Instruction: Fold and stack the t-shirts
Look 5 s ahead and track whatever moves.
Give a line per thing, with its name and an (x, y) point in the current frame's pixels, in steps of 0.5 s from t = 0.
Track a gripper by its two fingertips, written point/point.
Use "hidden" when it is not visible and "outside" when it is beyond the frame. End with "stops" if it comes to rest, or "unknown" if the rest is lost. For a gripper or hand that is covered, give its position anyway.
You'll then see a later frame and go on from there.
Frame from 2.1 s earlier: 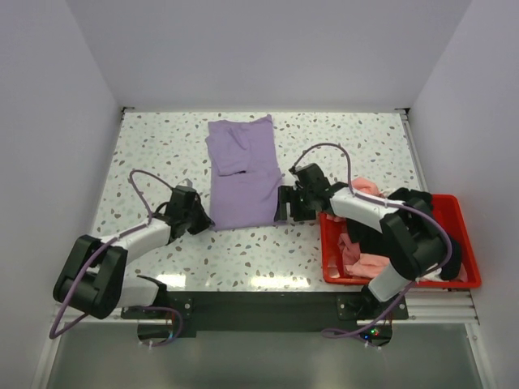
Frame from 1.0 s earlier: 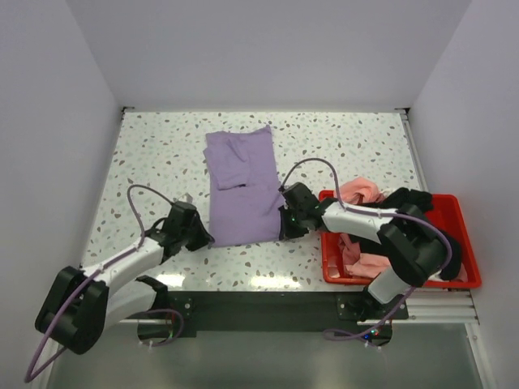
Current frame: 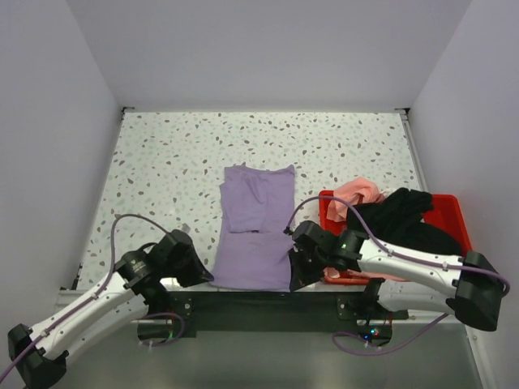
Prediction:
purple t-shirt: (255, 229) (253, 223) (252, 216) (251, 213) (251, 209) (253, 204) (254, 202) (254, 202) (255, 199) stops
robot's left gripper: (212, 278)/(212, 278) (205, 243)/(205, 243) (200, 221)/(200, 221) (203, 192)/(203, 192) (213, 171)/(213, 171) (224, 163)/(225, 163) (218, 159)/(241, 149) (226, 168)/(248, 158) (230, 174)/(252, 166) (219, 165)/(242, 154) (176, 195)/(200, 179)
robot's right gripper: (292, 289)/(292, 289) (288, 269)/(289, 269) (286, 250)/(287, 250) (288, 222)/(289, 222) (289, 200)/(289, 200) (290, 191)/(291, 191) (279, 174)/(297, 181) (264, 180)/(285, 182) (267, 181)/(289, 183) (264, 161)/(286, 161) (277, 182)/(302, 182)

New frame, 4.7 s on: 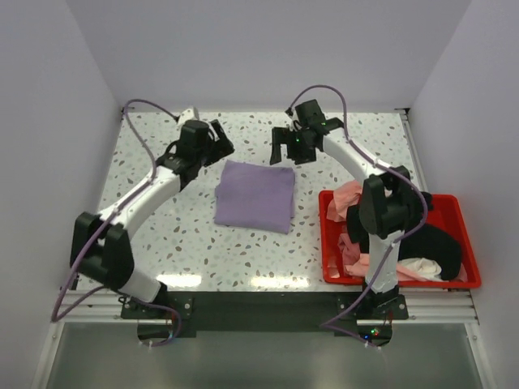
purple t-shirt: (255, 196) (255, 196) (255, 196) (260, 185) (288, 163) (333, 147) (355, 141) (365, 138) (369, 137) stops
robot's left gripper: (207, 156)/(231, 145) (168, 211)/(192, 195) (166, 217)/(190, 200) (162, 220)/(186, 203) (155, 221)/(179, 203) (157, 218)/(182, 201) (164, 209)/(189, 193) (169, 204)/(193, 188) (167, 202)/(191, 185) (162, 207)/(186, 189) (157, 218)/(180, 199)
robot's right gripper: (271, 163)/(295, 163) (279, 185)/(300, 185) (277, 195)/(292, 194) (280, 177)/(283, 177) (310, 152)/(313, 151) (359, 144)/(361, 143) (387, 139)/(390, 138) (389, 134)/(397, 132) (385, 135)/(410, 131) (386, 131)/(412, 134) (337, 132)/(366, 133)

